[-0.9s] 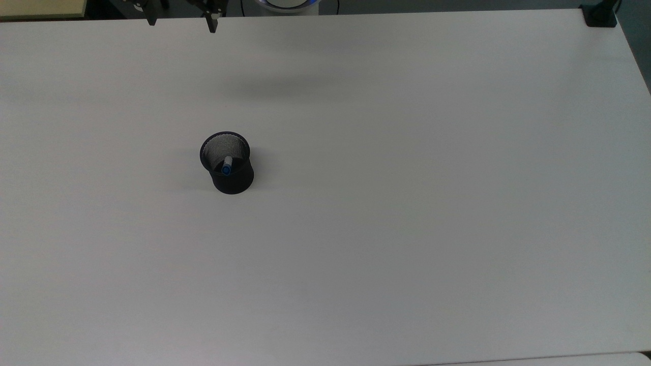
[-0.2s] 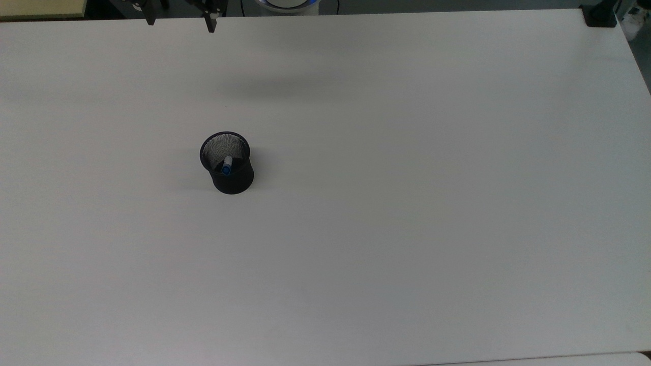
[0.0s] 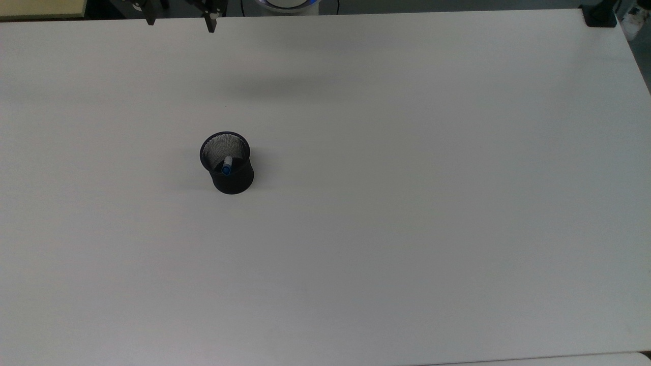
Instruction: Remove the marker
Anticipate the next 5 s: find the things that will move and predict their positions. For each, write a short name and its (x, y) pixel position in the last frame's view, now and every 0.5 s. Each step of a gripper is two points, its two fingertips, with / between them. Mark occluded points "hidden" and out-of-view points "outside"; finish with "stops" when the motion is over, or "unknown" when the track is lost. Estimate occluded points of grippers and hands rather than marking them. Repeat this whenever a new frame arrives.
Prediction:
white marker with blue cap: (228, 165) (228, 165) (228, 165) (228, 165) (228, 165) (228, 165) (228, 165) (225, 165) (223, 165) (221, 165) (205, 162)
gripper: (156, 21)/(211, 28) (156, 21)/(211, 28) (148, 25)/(202, 32) (150, 61)/(199, 67) (171, 100)/(218, 104) (199, 138)/(240, 141) (200, 155)/(234, 157) (210, 163)/(228, 164) (216, 163)/(224, 164) (215, 164)/(223, 164) (200, 160)/(208, 161)

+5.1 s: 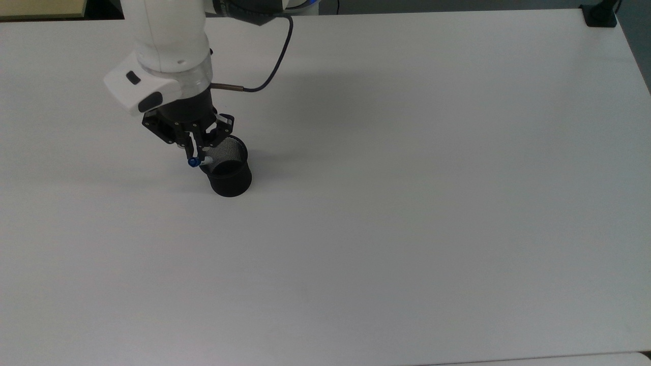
white marker with blue cap: (201, 161) (207, 148) (210, 123) (250, 107) (287, 113) (327, 143) (380, 141) (432, 135) (469, 132) (492, 129) (507, 127)
gripper: (193, 155)/(201, 156) (197, 141)/(206, 142) (198, 115)/(207, 116) (234, 90)/(242, 89) (281, 105)/(289, 104) (293, 116)/(301, 114) (285, 125)/(299, 122) (271, 132)/(315, 127) (238, 114)/(288, 115) (196, 80)/(250, 85) (176, 67)/(231, 74)

